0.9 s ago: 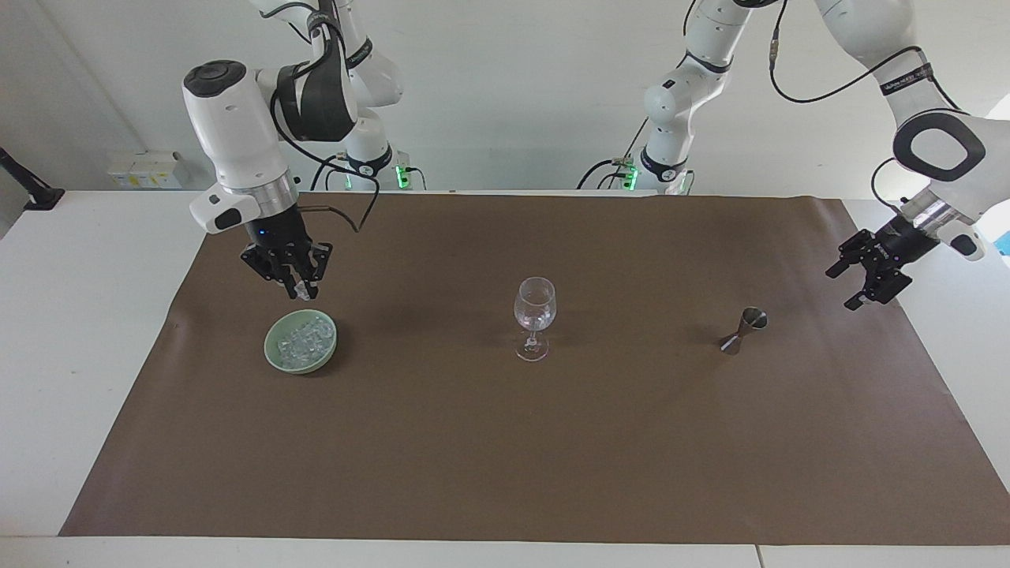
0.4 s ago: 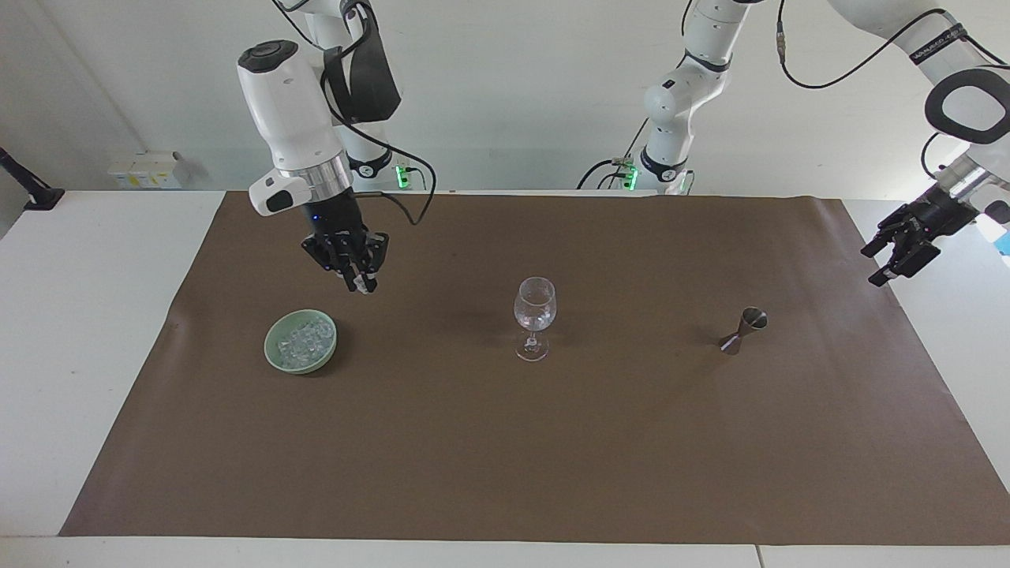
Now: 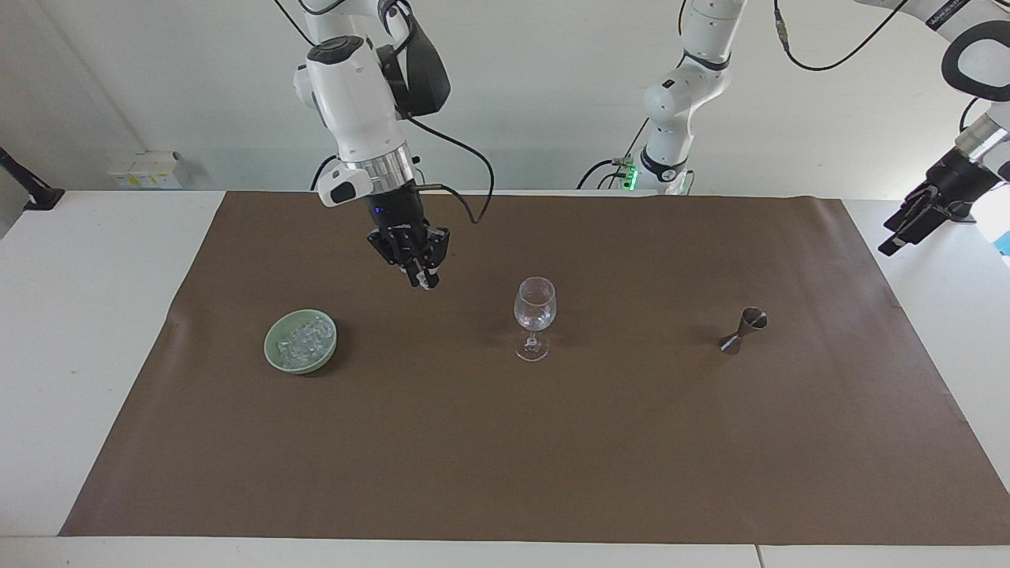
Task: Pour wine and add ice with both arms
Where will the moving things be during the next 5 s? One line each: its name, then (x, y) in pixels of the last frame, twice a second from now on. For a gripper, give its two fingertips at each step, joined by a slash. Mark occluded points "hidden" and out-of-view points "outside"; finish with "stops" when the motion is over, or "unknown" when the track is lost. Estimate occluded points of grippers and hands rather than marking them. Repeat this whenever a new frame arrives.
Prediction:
clear ice cube: (425, 284) (490, 287) (519, 286) (534, 286) (535, 286) (534, 288) (535, 296) (535, 309) stops
robot's left gripper: (885, 252)/(889, 229) (861, 232)/(885, 217) (835, 221)/(876, 212) (803, 211)/(852, 209) (786, 207)/(839, 203) (780, 202)/(833, 200) (764, 199)/(817, 198) (754, 197)/(808, 197) stops
robot's right gripper: (416, 284)/(431, 285) (484, 287)/(497, 287) (517, 287)/(529, 288) (529, 286)/(541, 286) (529, 287)/(542, 287) (527, 288)/(540, 289) (526, 288)/(540, 289) (521, 287)/(544, 288) (514, 283)/(549, 285) (462, 274)/(503, 277) (369, 261)/(418, 261)

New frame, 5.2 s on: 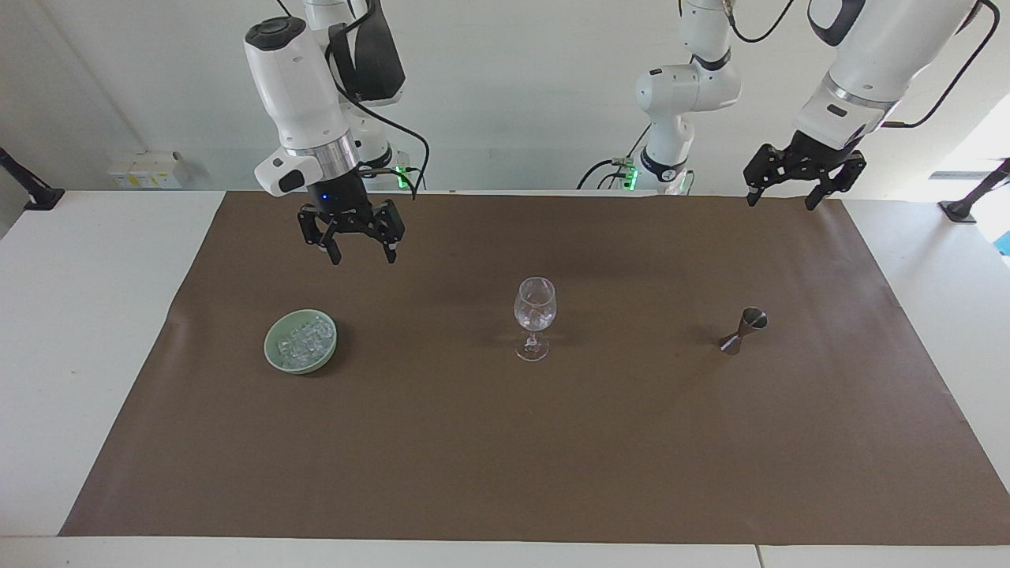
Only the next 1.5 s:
robot's right gripper: (343, 262)/(394, 260) (301, 227)/(356, 226) (291, 232)/(348, 232) (291, 235)/(348, 235)

